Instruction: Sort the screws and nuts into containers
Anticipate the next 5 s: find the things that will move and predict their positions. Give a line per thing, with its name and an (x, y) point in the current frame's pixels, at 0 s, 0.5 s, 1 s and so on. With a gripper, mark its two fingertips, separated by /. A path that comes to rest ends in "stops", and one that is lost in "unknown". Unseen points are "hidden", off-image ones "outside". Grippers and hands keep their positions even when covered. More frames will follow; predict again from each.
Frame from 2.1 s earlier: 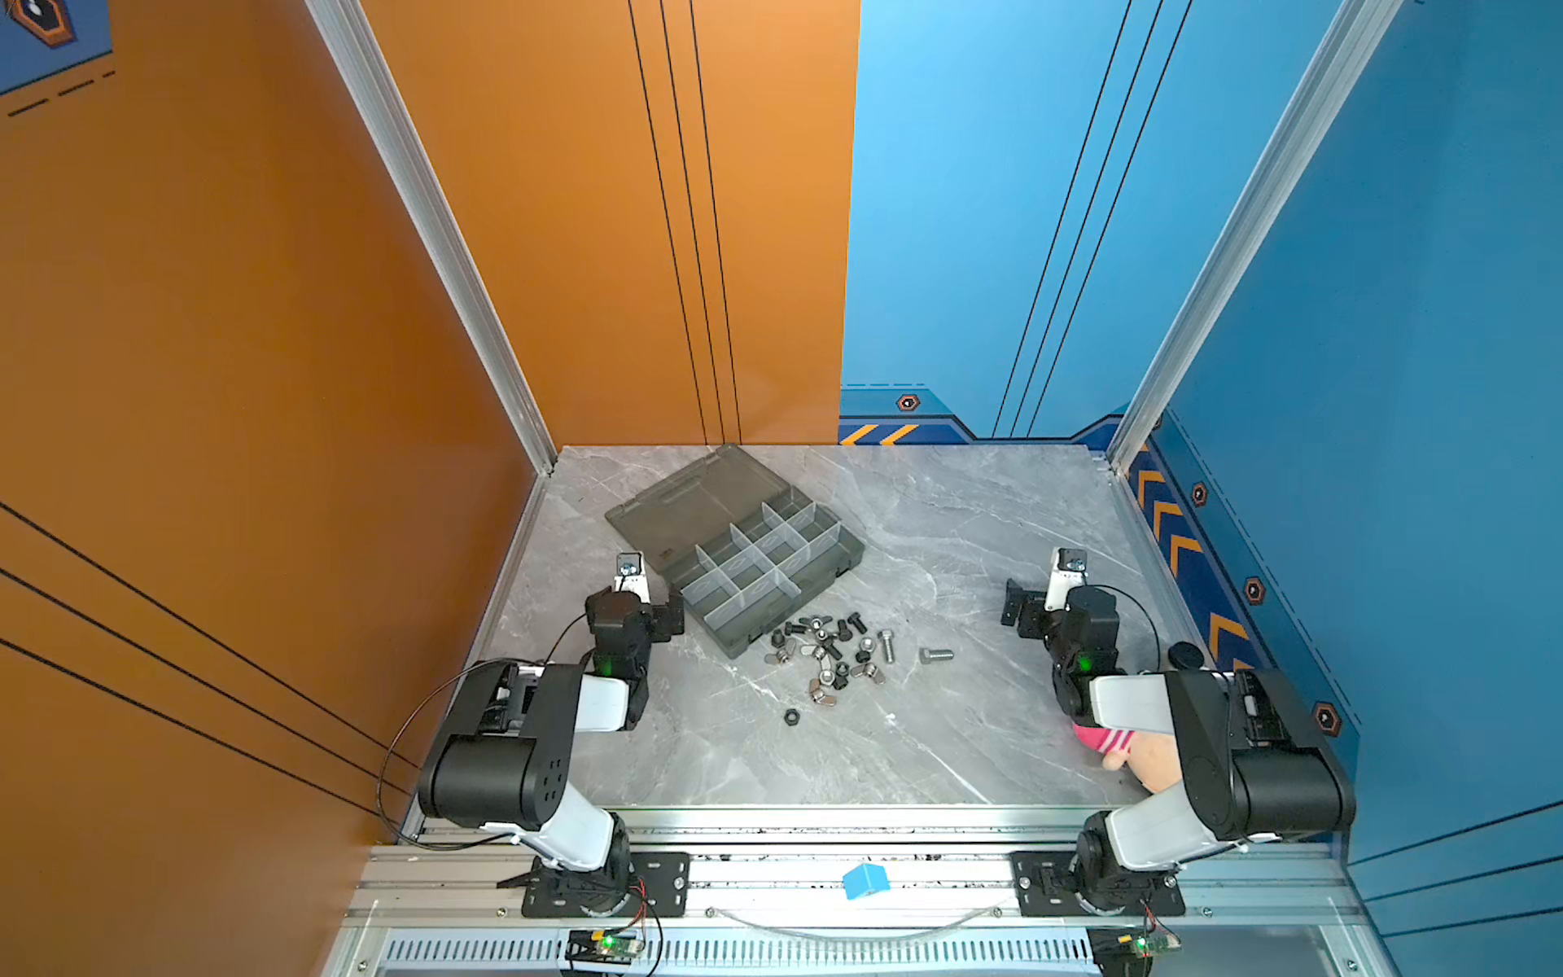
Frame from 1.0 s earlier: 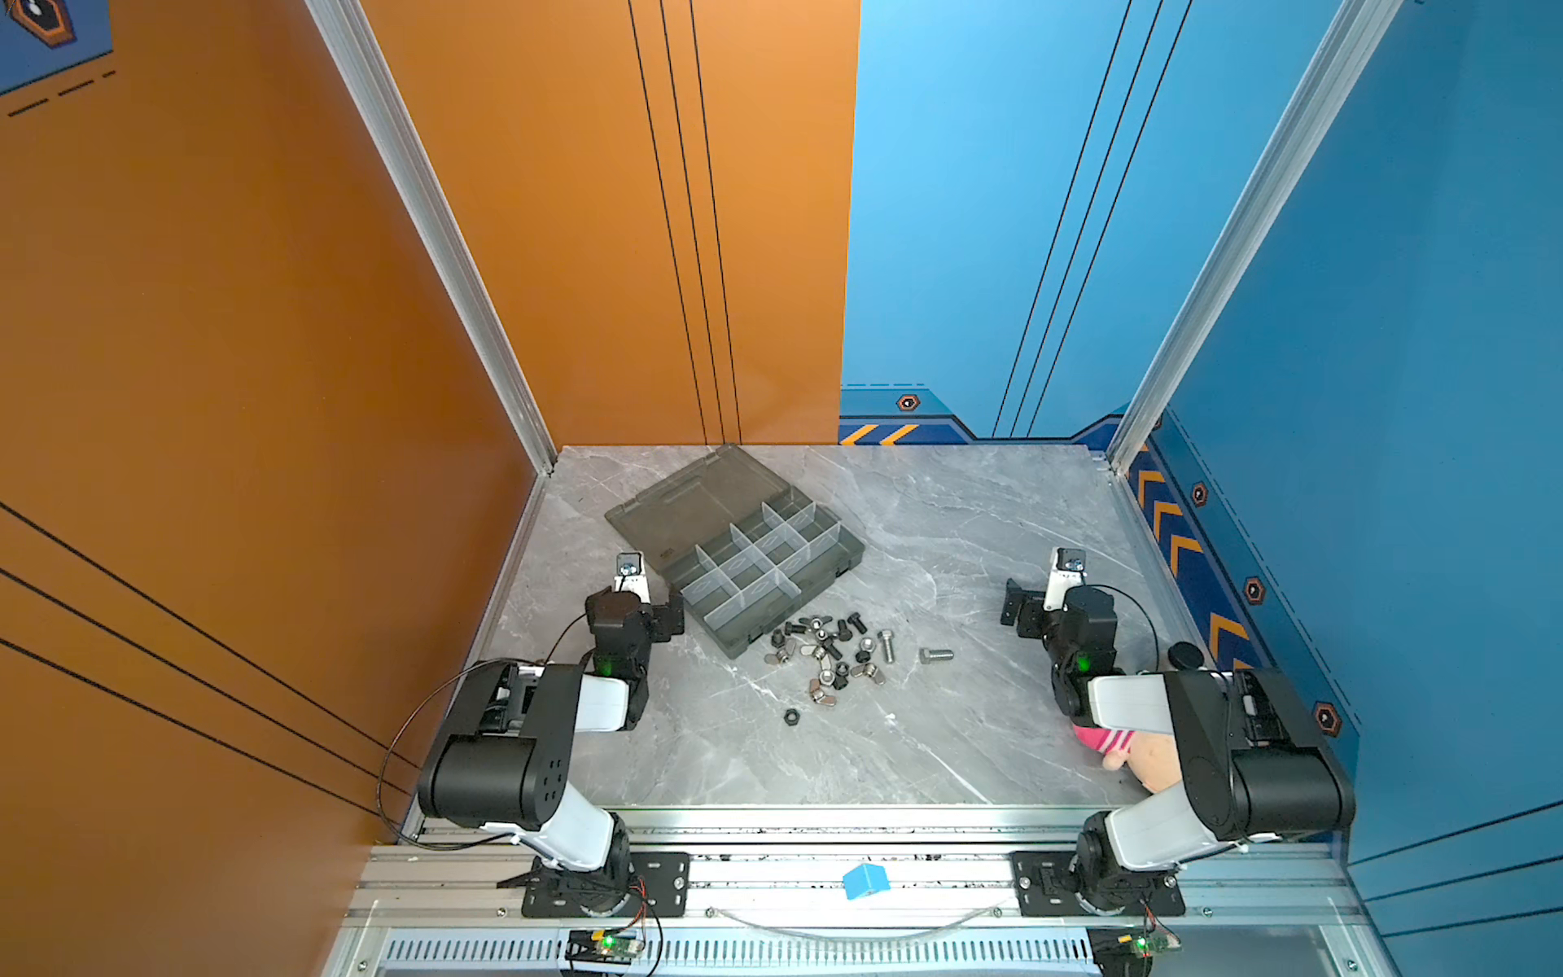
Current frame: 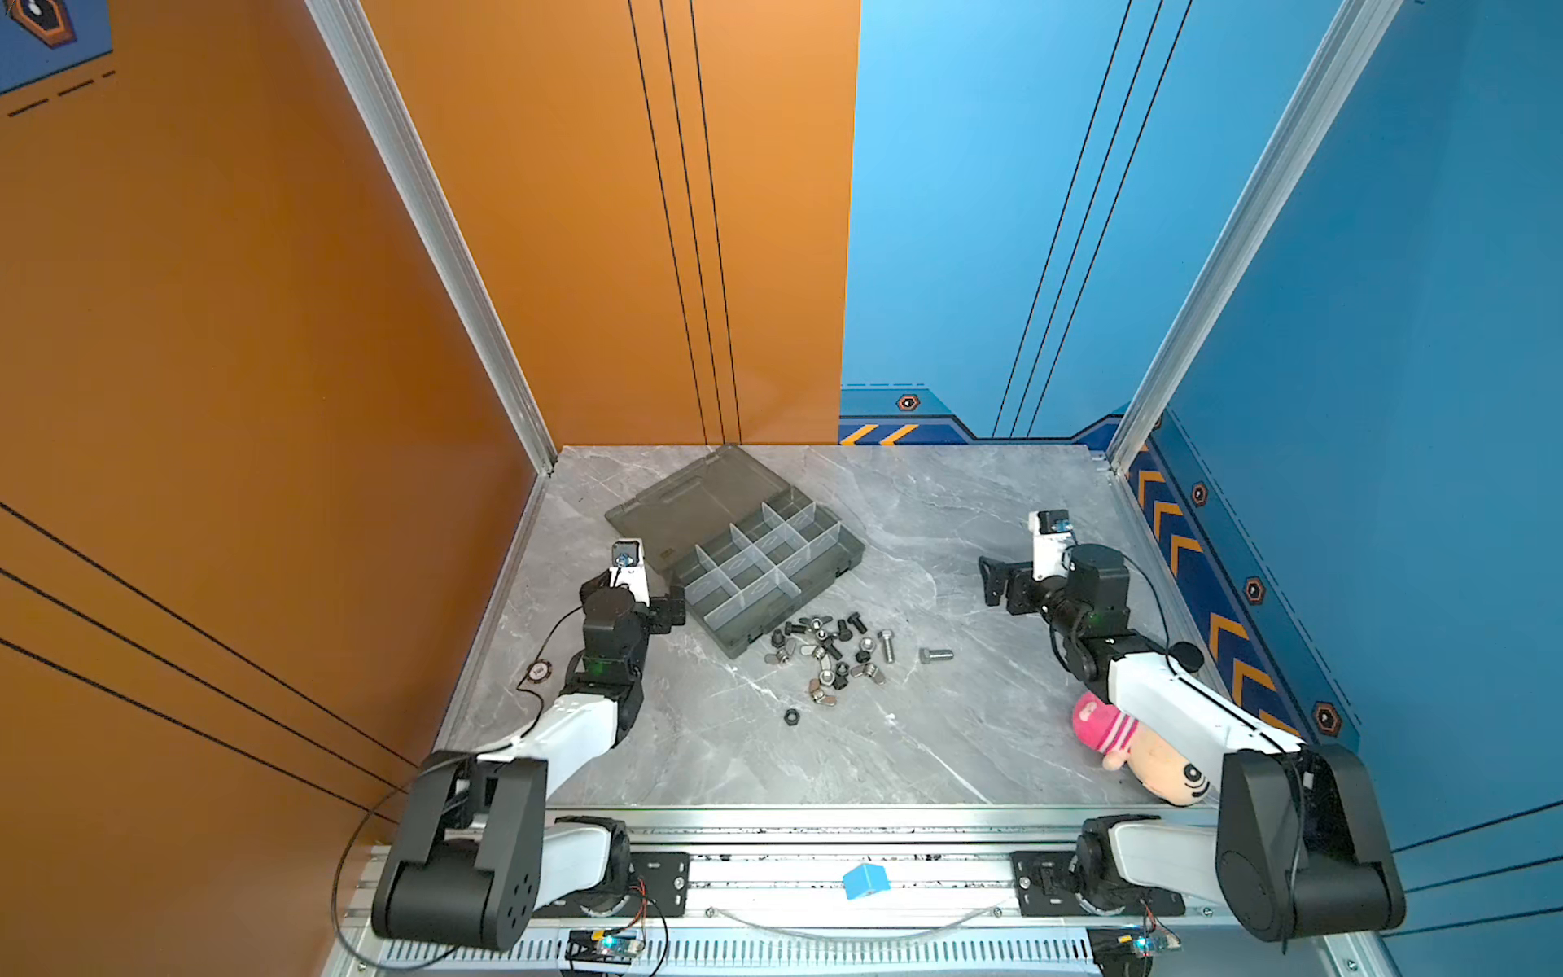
robot's left gripper: (612, 573)/(674, 572) (640, 593)/(701, 588) (641, 647)/(697, 627) (650, 667)/(705, 645) (652, 666)/(707, 645) (654, 669)/(709, 648) (657, 669)/(711, 648) (662, 656)/(715, 638) stops
robot's right gripper: (981, 562)/(1037, 556) (860, 617)/(903, 585) (812, 681)/(850, 657) (811, 700)/(840, 686) (809, 698)/(832, 688) (807, 699)/(824, 691) (811, 698)/(819, 694) (786, 647)/(793, 643) (723, 560)/(730, 555) (703, 573)/(709, 568) (699, 581)/(705, 577)

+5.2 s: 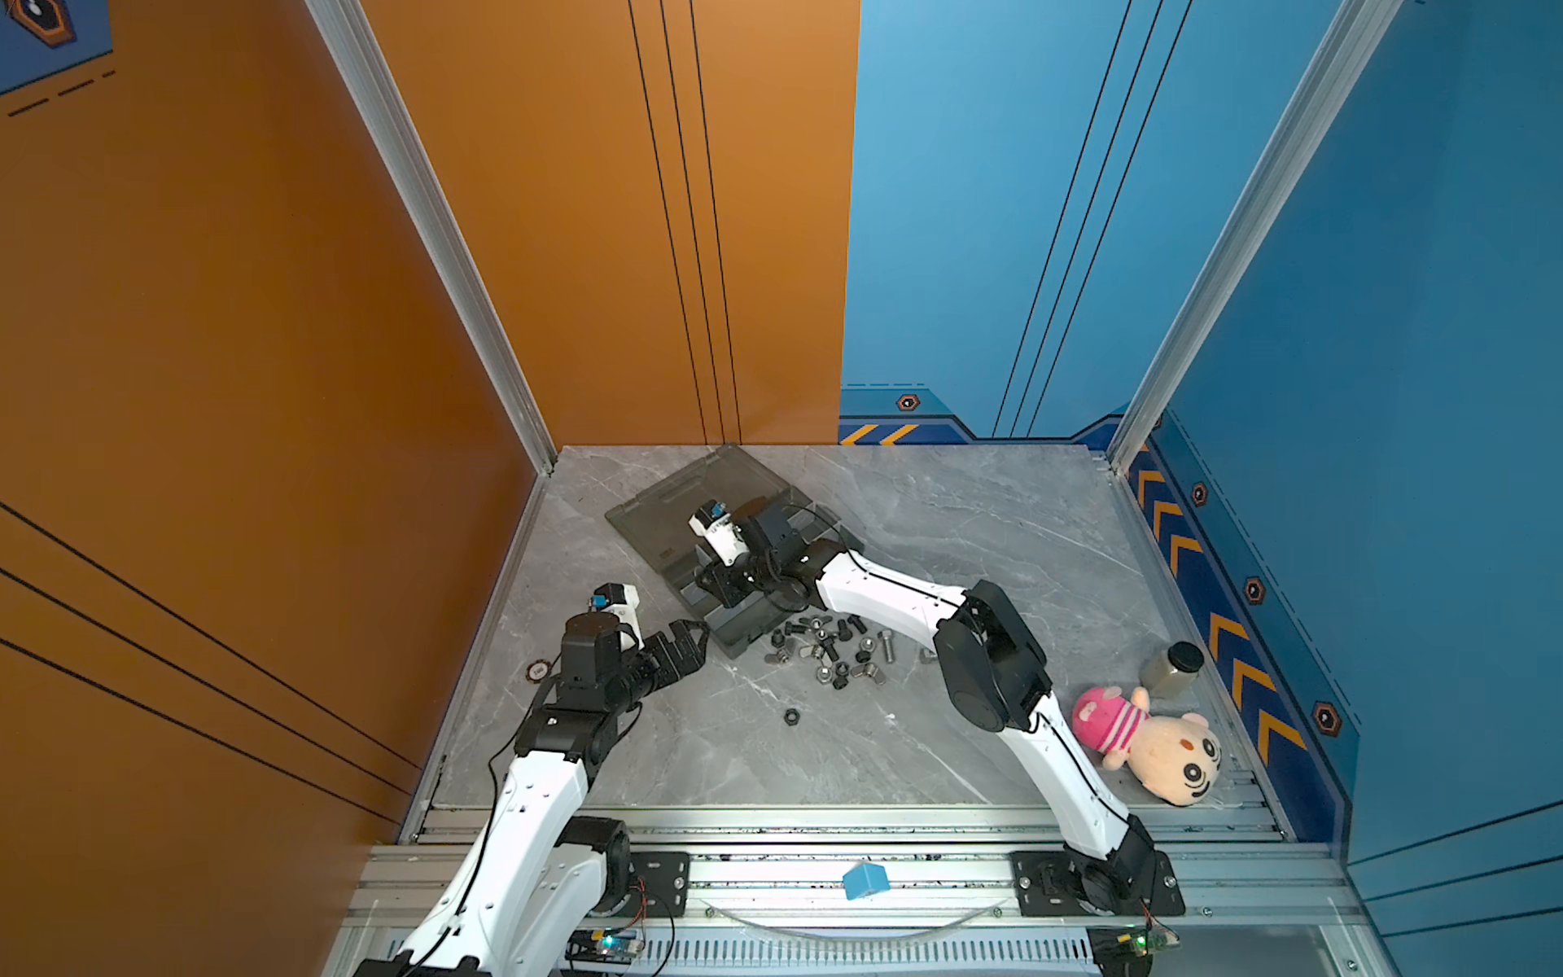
robot's right gripper: (697, 581)/(706, 574) (717, 587)/(732, 578) (764, 589)/(781, 577) (787, 651)/(807, 639) (776, 658)/(798, 648) (771, 658)/(796, 648) (767, 656)/(793, 648) (772, 656)/(797, 648) stops

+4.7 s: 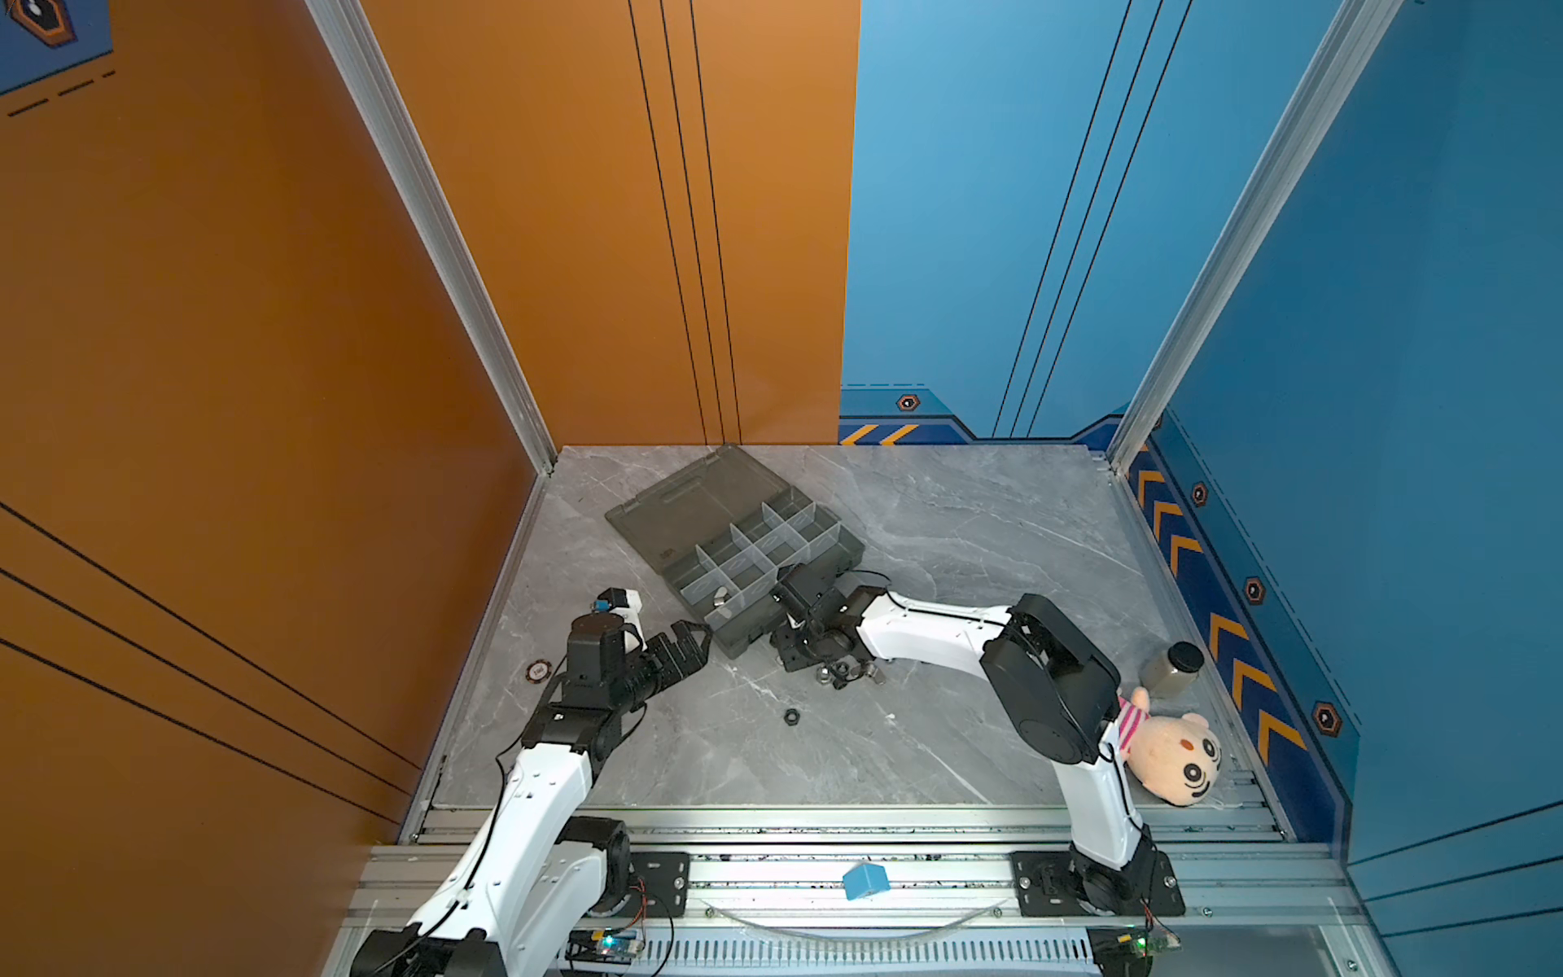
robot's right gripper: (782, 652)/(803, 645) (779, 648)/(802, 645) (780, 645)/(797, 644) (782, 647)/(798, 645) (782, 649)/(799, 648) (787, 650)/(798, 649) (790, 654)/(801, 652) (776, 627)/(785, 623) (720, 570)/(729, 565) (707, 567)/(715, 562) (707, 578)/(715, 573)

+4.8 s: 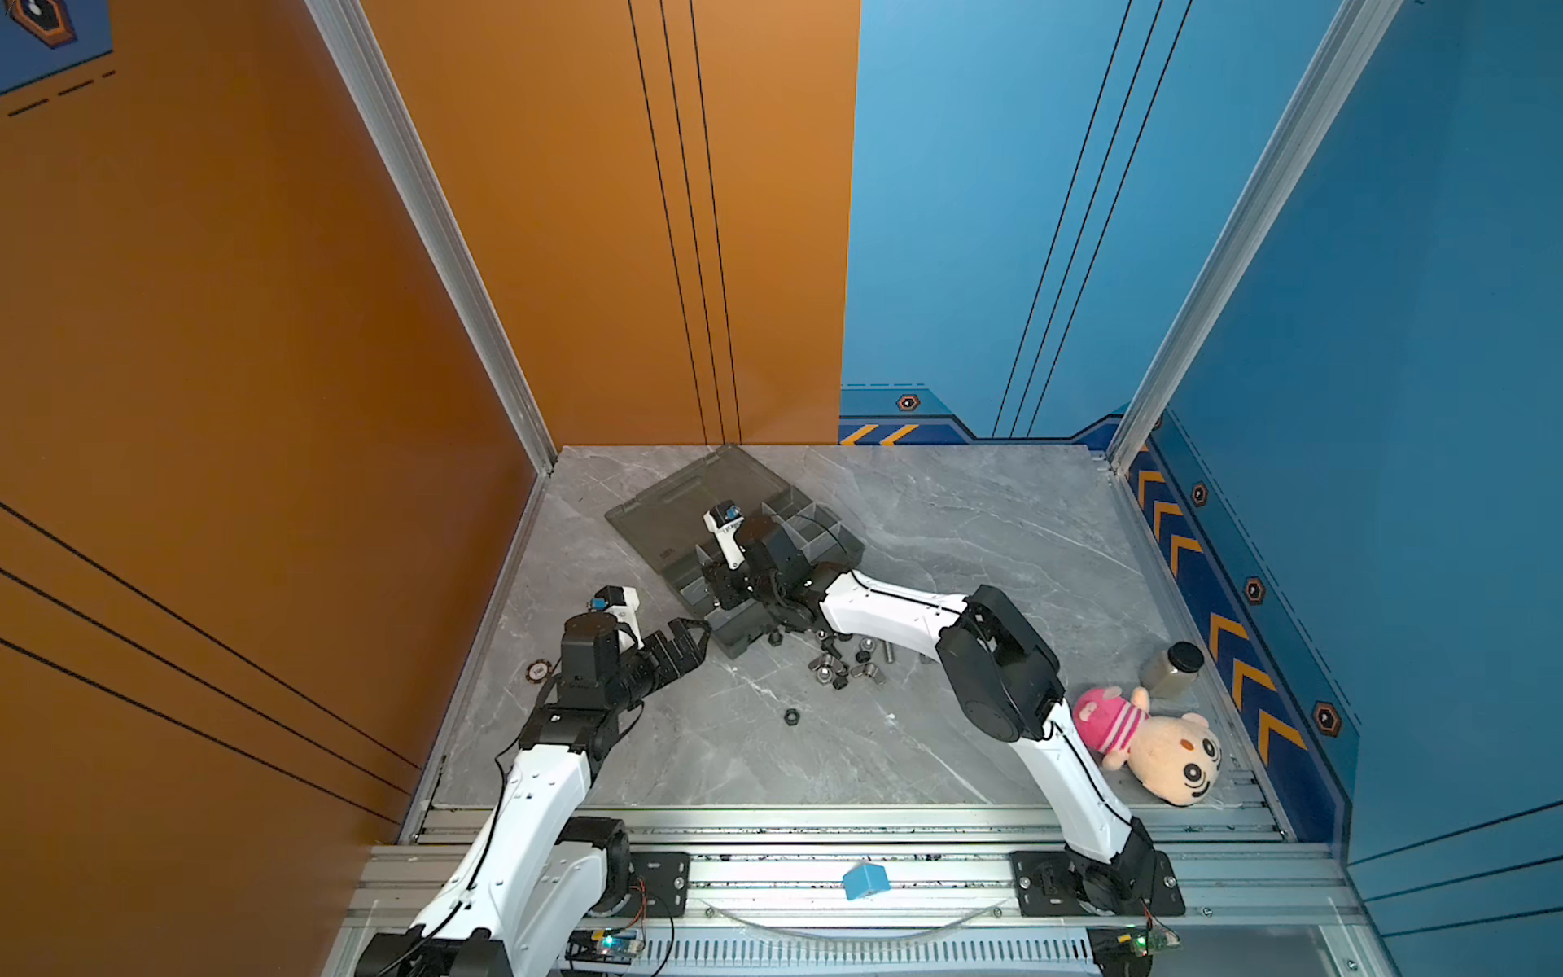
robot's left gripper: (667, 651)/(709, 627) (666, 651)/(708, 627) (667, 651)/(708, 627) (669, 653)/(711, 628) (687, 657)/(729, 634) (702, 657)/(745, 636) stops
robot's right gripper: (705, 569)/(714, 565) (703, 580)/(719, 572) (719, 581)/(737, 571) (771, 585)/(794, 574) (855, 642)/(876, 628) (874, 664)/(893, 649) (876, 672)/(892, 659) (871, 672)/(885, 659) (866, 680)/(880, 667) stops

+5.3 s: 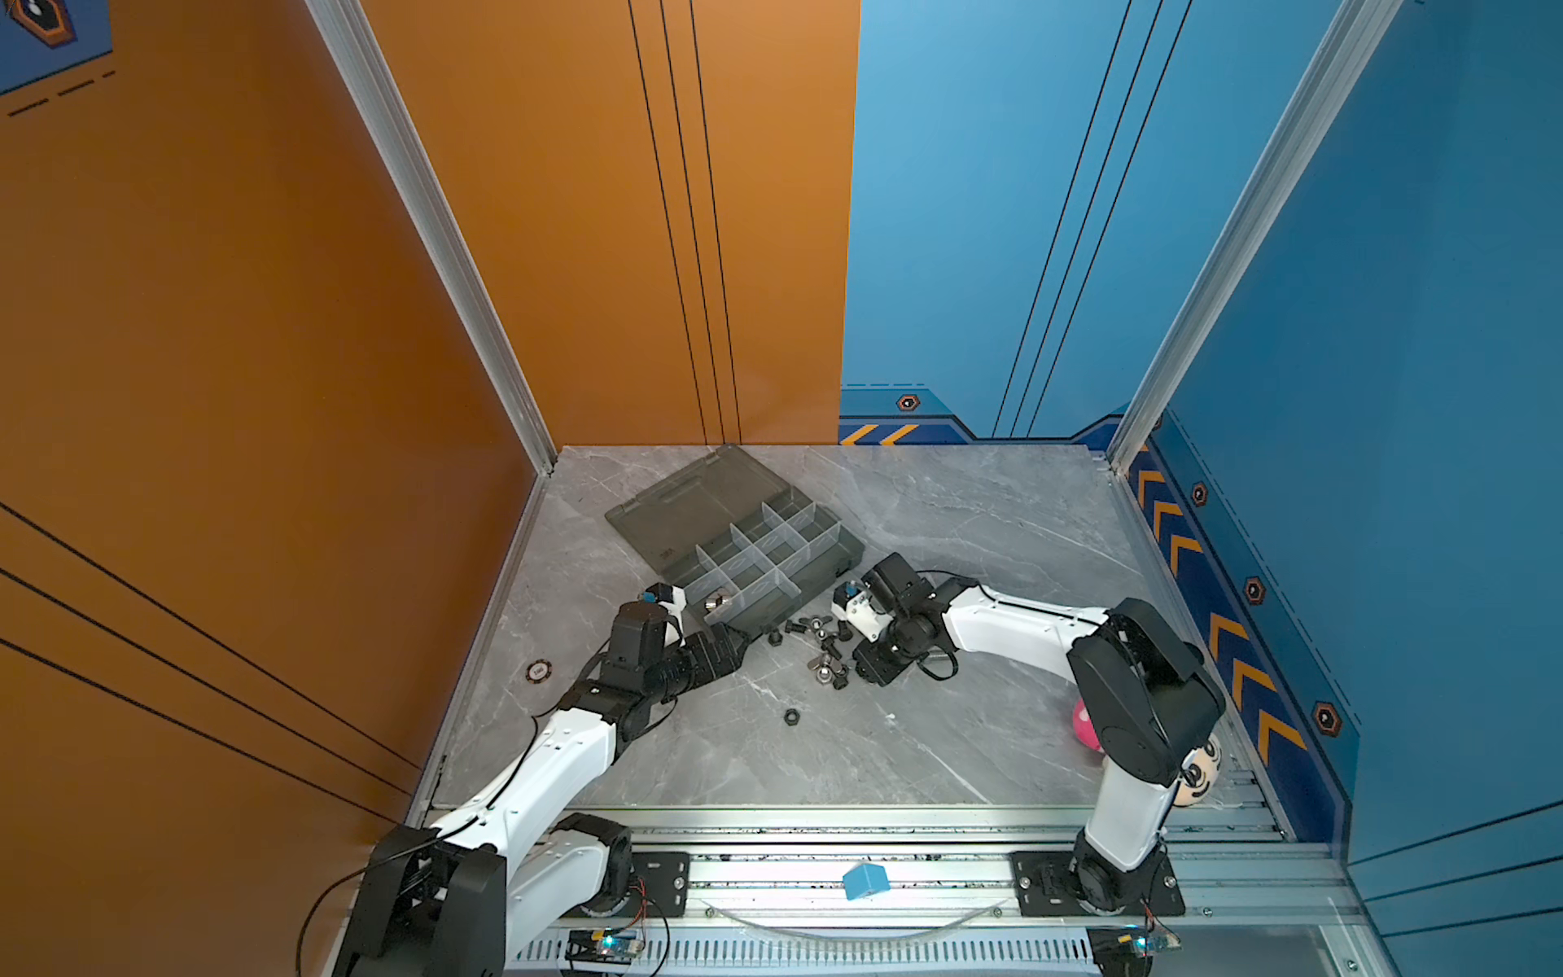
robot's left gripper: (704, 658)/(748, 638) (698, 654)/(739, 630) (689, 648)/(728, 623) (683, 653)/(721, 627) (682, 654)/(719, 627) (681, 654)/(719, 628) (681, 657)/(719, 630) (695, 667)/(735, 641) (726, 660)/(777, 644) (751, 654)/(811, 649) (752, 665)/(812, 664)
robot's right gripper: (861, 671)/(866, 666) (824, 604)/(829, 600) (738, 561)/(744, 557) (713, 574)/(719, 569) (710, 579)/(716, 574) (707, 582)/(719, 574) (731, 579)/(744, 571) (791, 589)/(806, 581) (866, 642)/(883, 634) (902, 636)/(919, 630) (912, 641)/(931, 637)

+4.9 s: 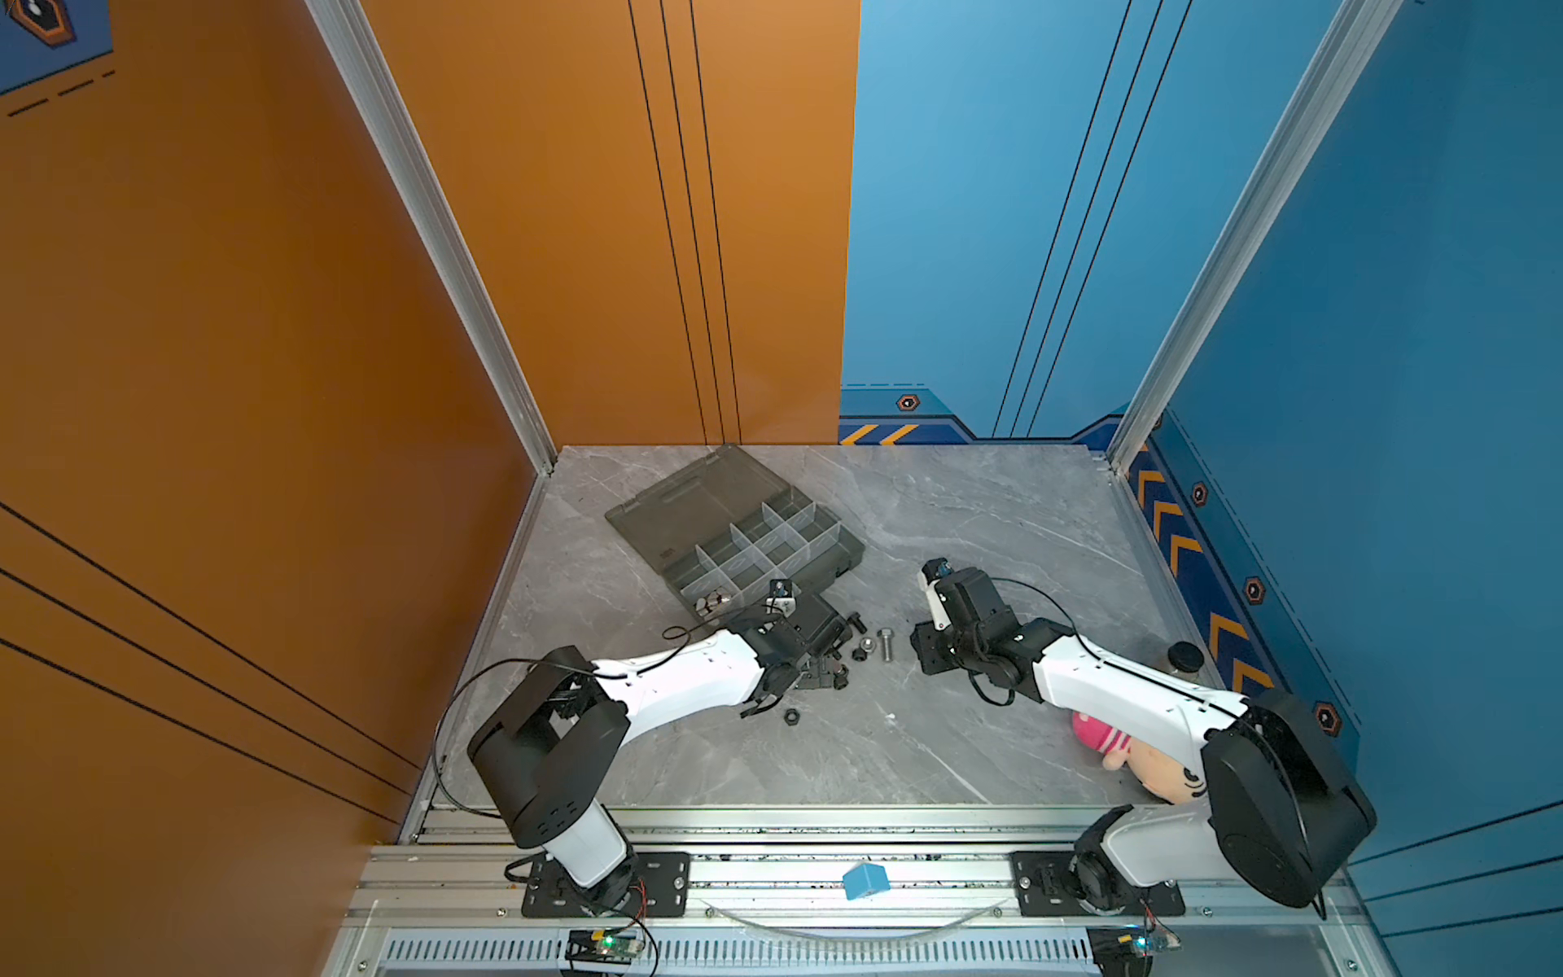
robot's left gripper: (756, 661)/(817, 661) (749, 673)/(808, 673) (768, 667)/(827, 668) (795, 663)/(854, 668) (803, 663)/(859, 669) (823, 658)/(864, 664) stops

